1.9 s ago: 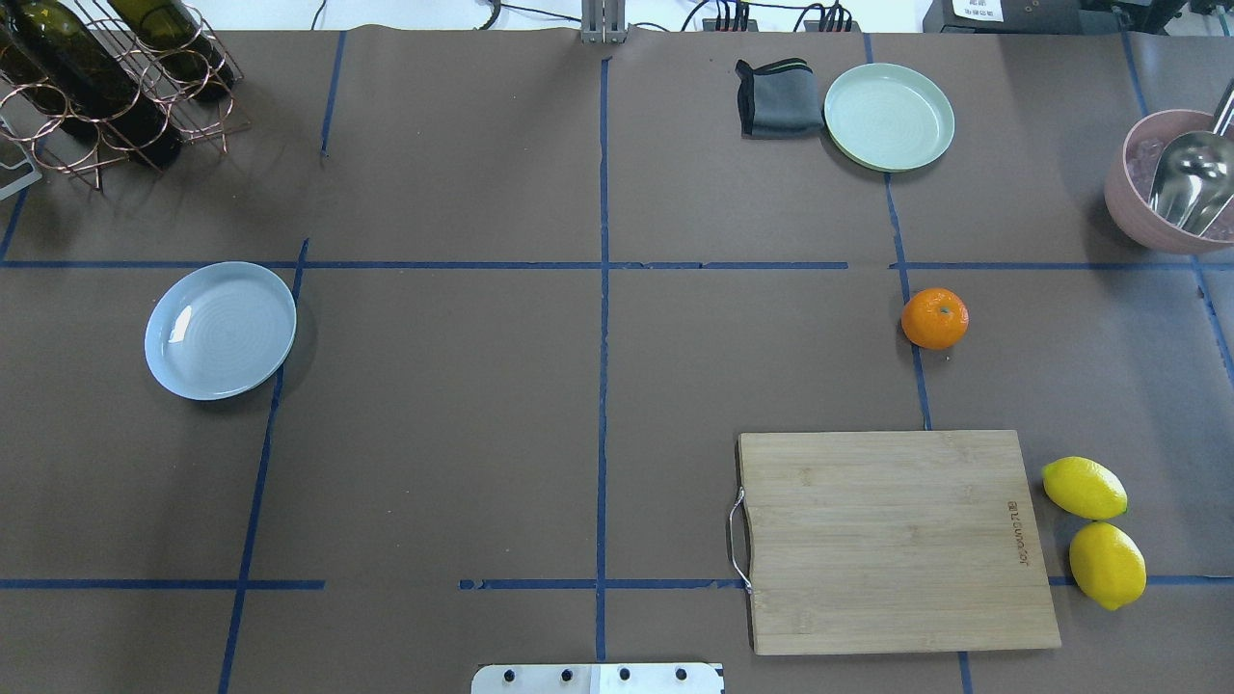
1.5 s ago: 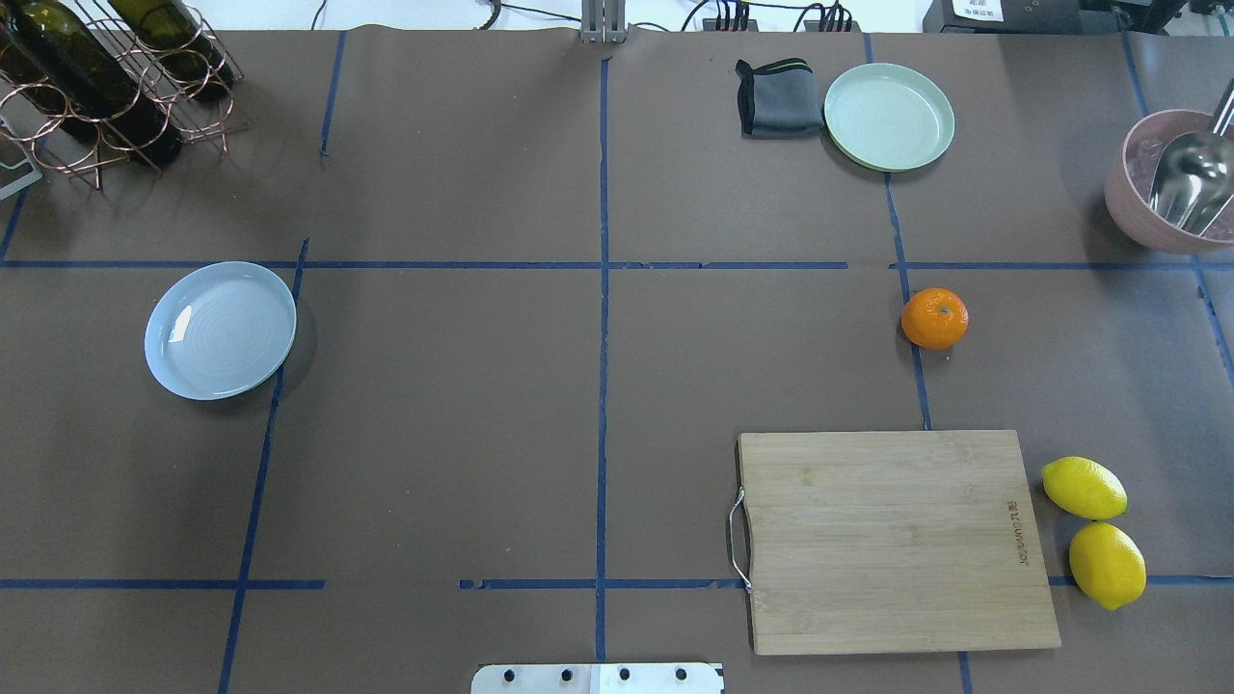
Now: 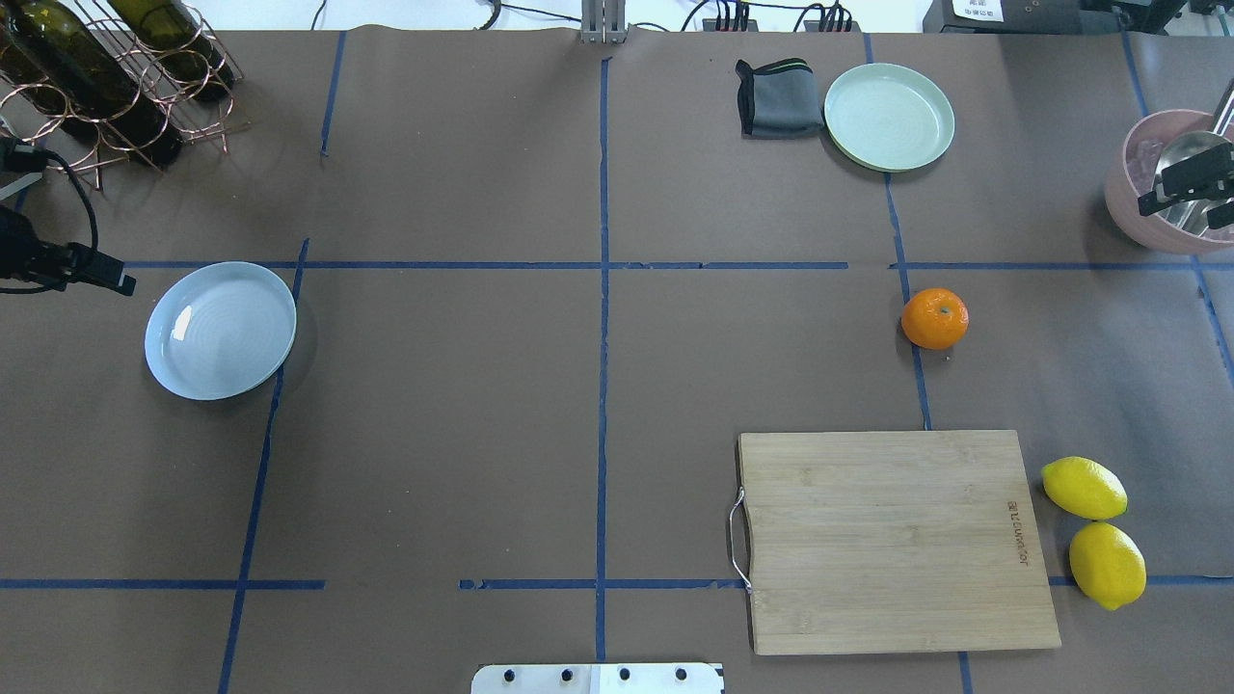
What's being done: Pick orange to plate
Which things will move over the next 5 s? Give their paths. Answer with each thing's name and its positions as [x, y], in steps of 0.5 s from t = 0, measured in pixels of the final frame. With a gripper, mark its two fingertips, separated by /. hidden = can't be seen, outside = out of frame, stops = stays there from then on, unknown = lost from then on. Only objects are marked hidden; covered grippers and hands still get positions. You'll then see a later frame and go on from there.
light blue plate: [220, 330] [220, 330] [220, 330] [220, 330] [220, 331] [223, 331] [242, 321] [336, 265] [498, 275] [569, 293] [597, 308]
robot's left gripper: [63, 281]/[126, 287] [103, 305]/[160, 308] [129, 315]/[167, 316] [138, 323]/[172, 325] [146, 327]/[172, 329] [160, 330]/[162, 330] [168, 319]/[170, 319] [262, 260]/[263, 259] [436, 300]/[438, 299] [525, 325]/[526, 324] [529, 334]/[549, 324]
robot's right gripper: [1145, 208]/[1209, 220] [1105, 207]/[1169, 221] [1083, 206]/[1147, 221] [1068, 209]/[1132, 225] [1056, 210]/[1121, 227] [1053, 213]/[1118, 228] [1047, 216]/[1113, 231] [1005, 231]/[1072, 243] [923, 260]/[990, 271] [905, 274]/[972, 283] [902, 278]/[968, 287]

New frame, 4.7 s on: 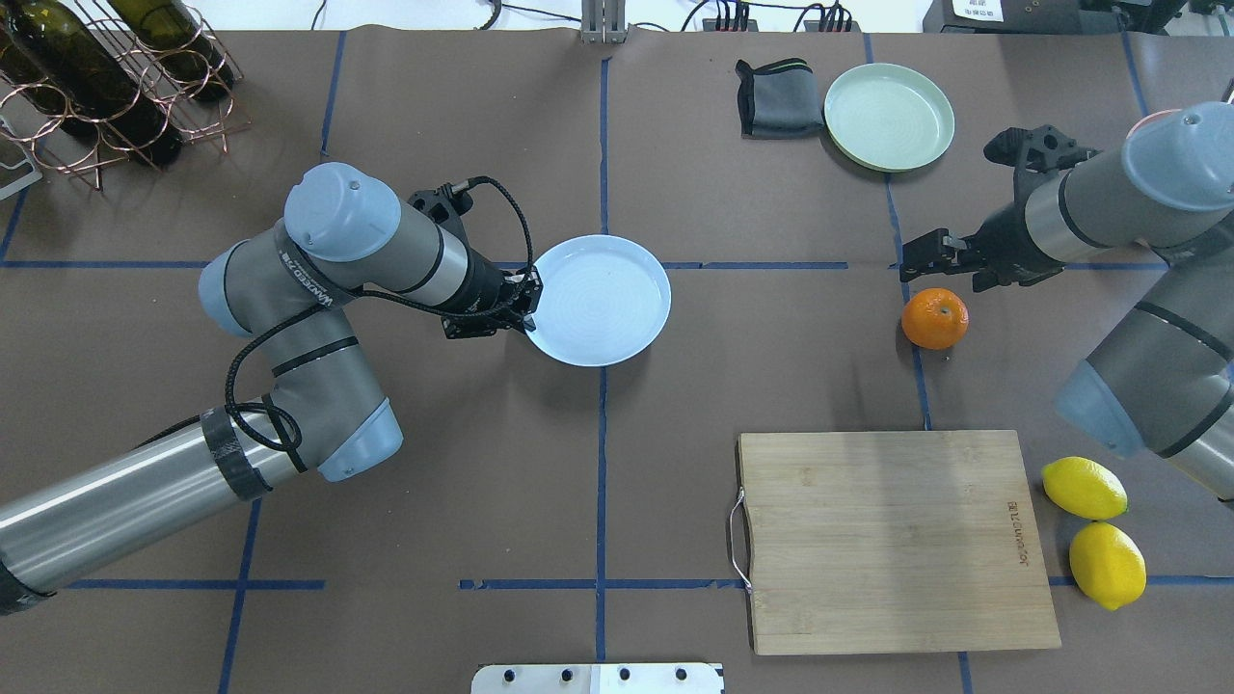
robot's left gripper: [529, 327]/[534, 324] [517, 332]/[560, 310] [484, 310]/[543, 277] [477, 311]/[537, 278] stops
robot's right gripper: [903, 275]/[970, 284] [896, 285]/[963, 293] [893, 307]/[961, 311] [900, 309]/[969, 309] [893, 297]/[961, 295] [897, 296]/[964, 292] [907, 294]/[975, 290] [900, 294]/[967, 290] [898, 305]/[965, 301] [895, 315]/[962, 311] [895, 321]/[952, 317]

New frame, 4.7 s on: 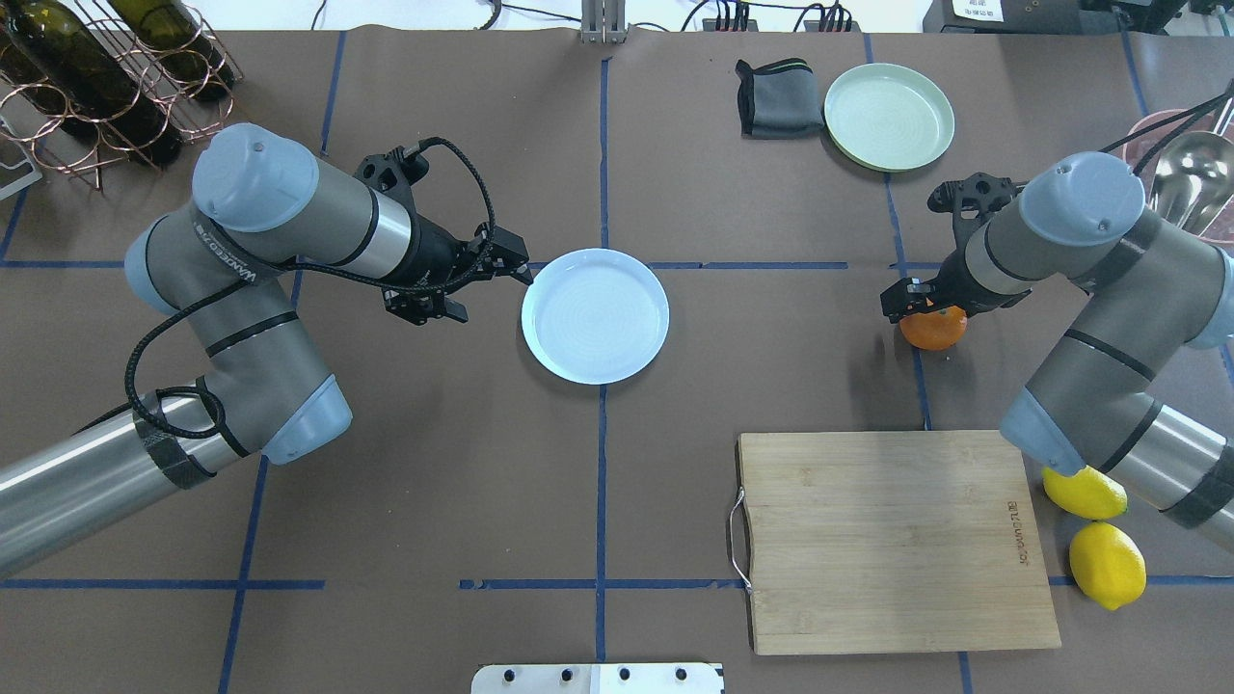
orange: [933, 318] [918, 309] [903, 299] [744, 286] [637, 296] [606, 307] [588, 316] stops
robot's left gripper: [468, 313]/[528, 280] [465, 310]/[524, 276] [386, 270]/[447, 241] [219, 201]/[282, 188] outside/[66, 153] outside outside outside outside outside outside
robot's right gripper: [894, 317]/[957, 313] [891, 315]/[945, 311] [836, 282]/[892, 281] [709, 275]/[766, 280] [608, 286]/[664, 291] [570, 313]/[625, 315] [556, 310]/[624, 312] [588, 286]/[662, 285] [783, 250]/[868, 233] [970, 210]/[1055, 188] [1159, 220]/outside

